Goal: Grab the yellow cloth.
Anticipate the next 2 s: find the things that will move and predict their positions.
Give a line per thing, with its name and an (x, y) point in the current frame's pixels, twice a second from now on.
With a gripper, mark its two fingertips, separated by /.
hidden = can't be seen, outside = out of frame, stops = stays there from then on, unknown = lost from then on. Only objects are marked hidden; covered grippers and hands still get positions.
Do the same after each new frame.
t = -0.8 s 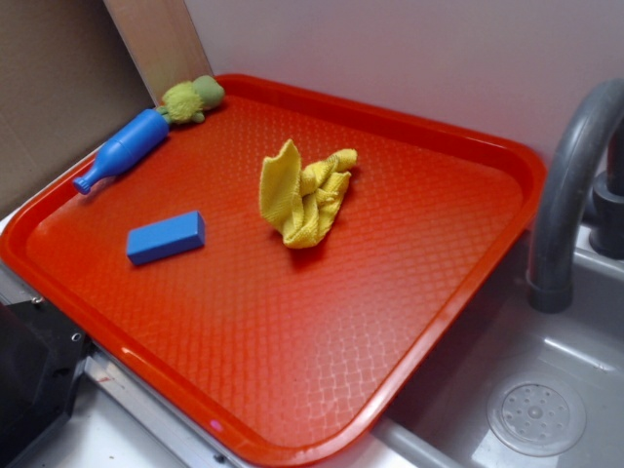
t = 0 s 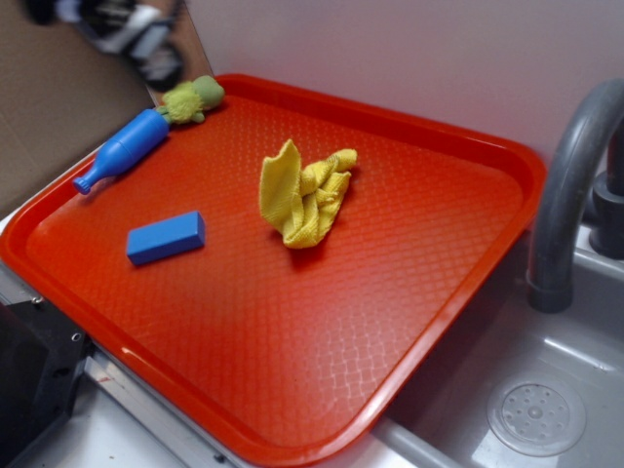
yellow cloth: (303, 196) (303, 196) (303, 197) (303, 201) (254, 133)
black robot gripper: (42, 18)/(167, 81) (167, 72)/(270, 126) (228, 141)/(309, 187) (261, 194)/(318, 230) (213, 109)/(260, 133)

